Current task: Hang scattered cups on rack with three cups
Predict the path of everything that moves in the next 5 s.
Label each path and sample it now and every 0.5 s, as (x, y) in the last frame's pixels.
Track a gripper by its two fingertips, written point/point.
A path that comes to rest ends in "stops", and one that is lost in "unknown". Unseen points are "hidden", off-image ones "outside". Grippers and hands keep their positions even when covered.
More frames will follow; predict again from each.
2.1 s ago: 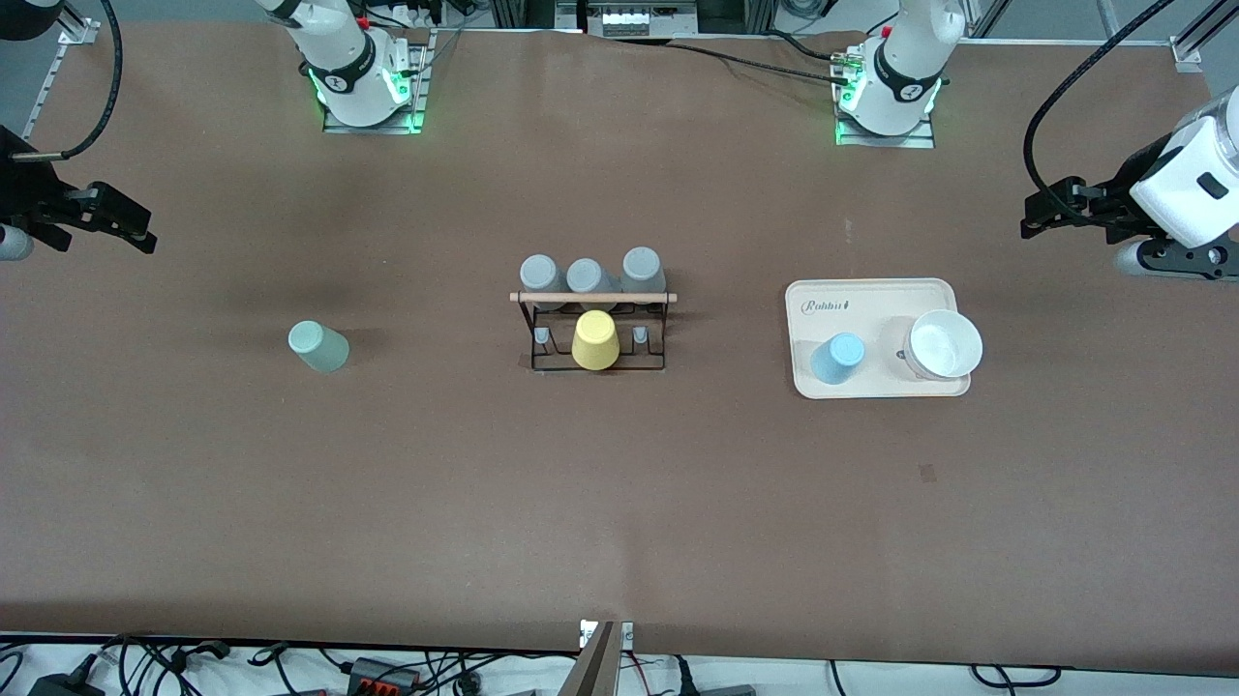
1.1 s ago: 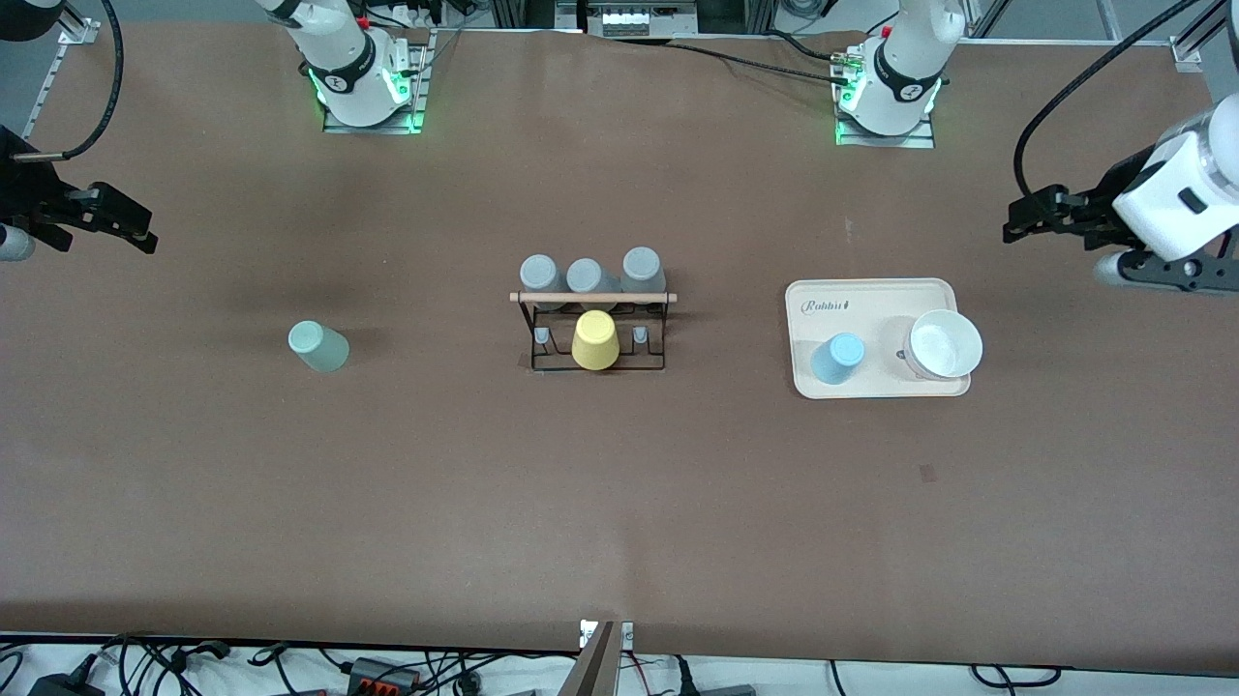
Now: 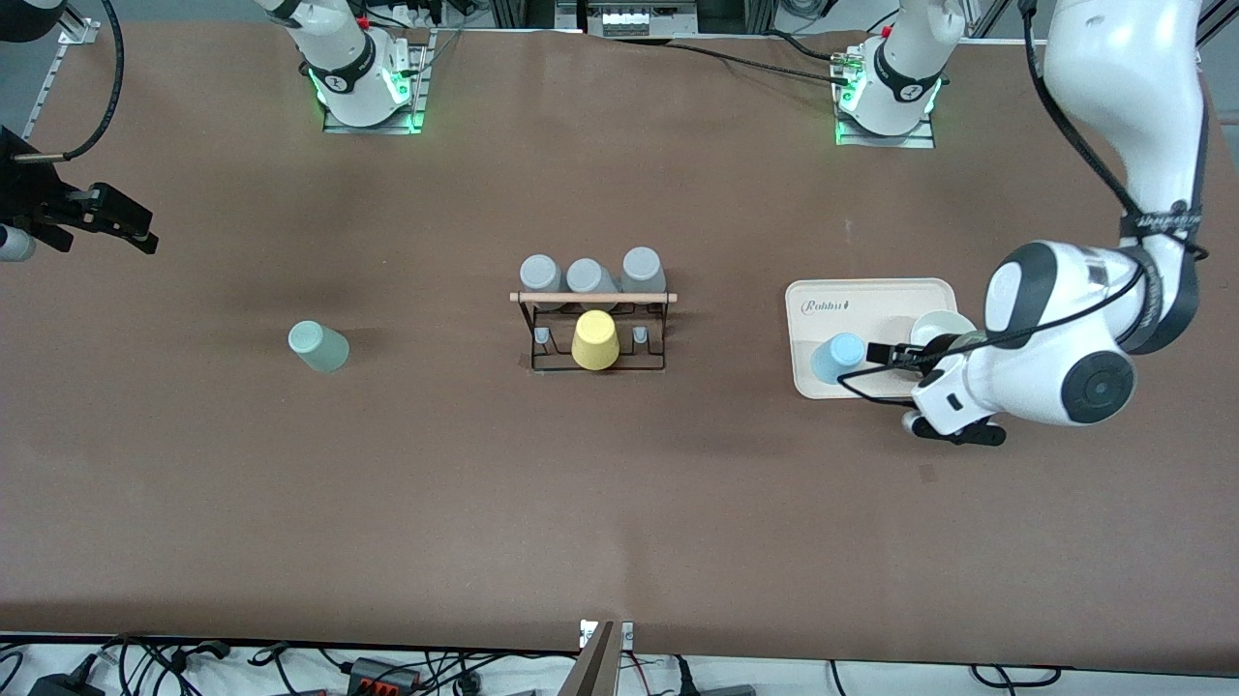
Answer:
light blue cup: (838, 358) (838, 358) (838, 358) (838, 358) (840, 360) (844, 363) (847, 367) (801, 360) (725, 353) (682, 353) (659, 354)
robot's left gripper: (872, 351)/(926, 358) (842, 352)/(894, 359) (831, 351)/(882, 359) (825, 350)/(876, 359) (826, 350)/(869, 358) (830, 351)/(863, 357) (834, 356)/(869, 363) (796, 346)/(831, 354) (724, 343)/(763, 343) (645, 344)/(683, 337) (643, 348)/(680, 340)
robot's right gripper: (72, 245)/(150, 247) (72, 245)/(150, 247) (76, 245)/(153, 247) (79, 244)/(156, 246) (95, 249)/(171, 250) (133, 266)/(203, 266) (142, 268)/(212, 267) stops

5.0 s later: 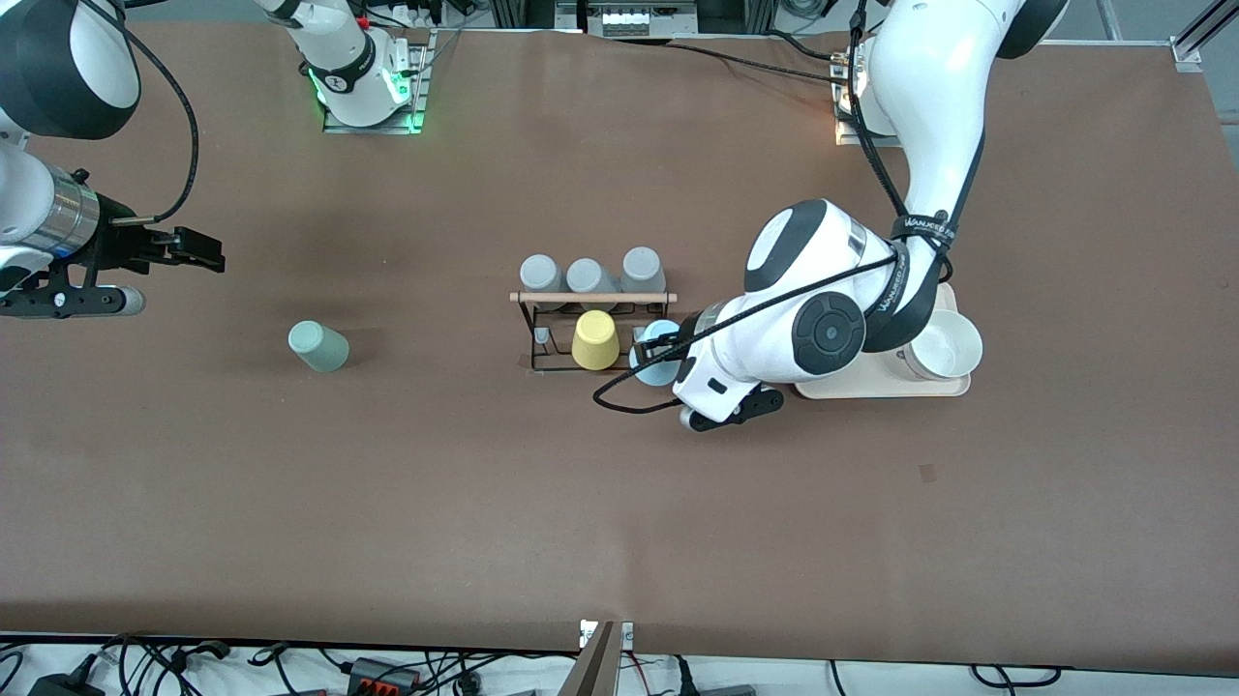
mint green cup: (317, 346) (317, 346) (317, 346) (317, 346) (317, 346) (317, 346) (317, 346) (317, 347) (317, 348) (325, 356) (346, 365)
robot's left gripper: (643, 348)/(680, 340) (640, 349)/(677, 341) (633, 345)/(669, 337) (674, 378)/(730, 361) (884, 341)/(945, 321) (923, 278)/(990, 260) (916, 258)/(984, 241) (929, 266)/(996, 254) (992, 253)/(1060, 238) (996, 237)/(1071, 228) (998, 238)/(1073, 230)
robot's right gripper: (149, 266)/(218, 265) (150, 267)/(219, 266) (151, 267)/(219, 266) (151, 267)/(219, 266) (169, 290)/(235, 288) (245, 343)/(303, 339) (273, 340)/(324, 342) (281, 336)/(330, 344) (287, 338)/(329, 344) (283, 351)/(318, 354) (311, 360)/(354, 353)

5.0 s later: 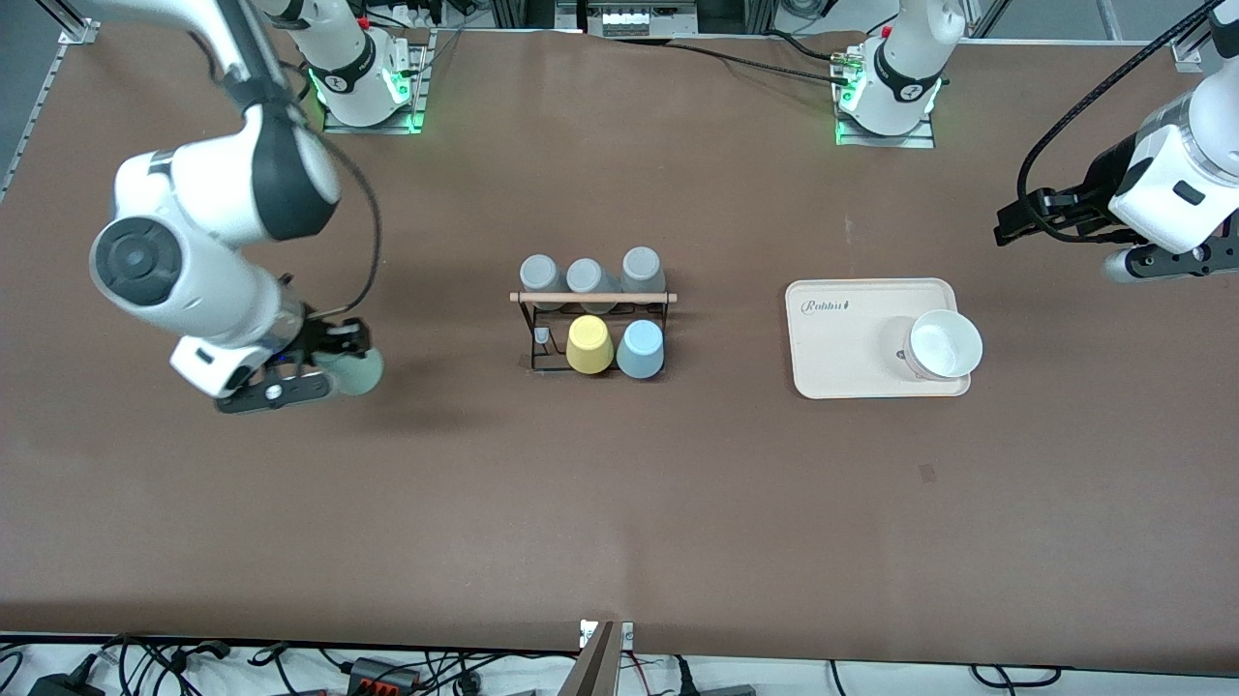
mint green cup: (347, 365) (417, 356) (483, 341) (523, 332) (534, 336) (540, 342) stops
robot's right gripper: (314, 359)/(357, 352) (369, 355)/(414, 344) (458, 324)/(502, 321) (493, 315)/(535, 314) (500, 319)/(541, 318) (508, 321)/(548, 321) (514, 329)/(553, 329) (516, 335)/(557, 335) (493, 342)/(552, 345) (381, 356)/(446, 364) (221, 338)/(290, 349)

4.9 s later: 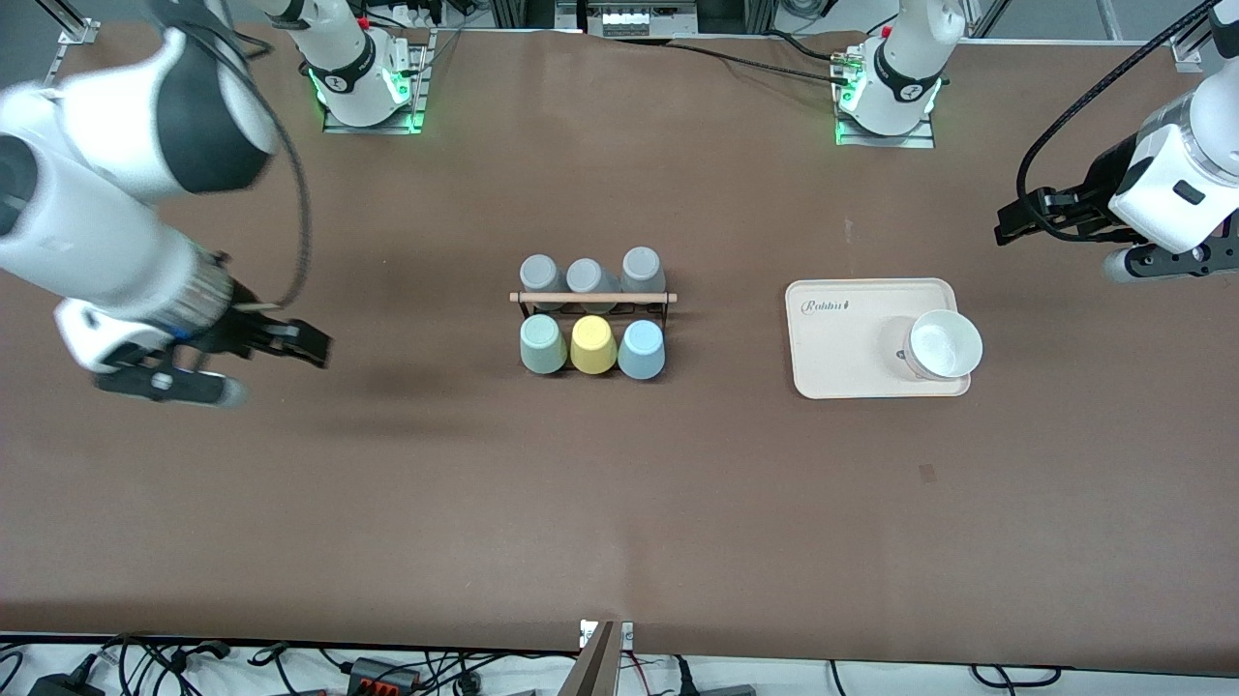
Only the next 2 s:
robot's right gripper: (253, 352)/(321, 360) (111, 327)/(187, 333) (34, 318)/(116, 320) (59, 305)/(137, 306) (77, 256)/(153, 257)

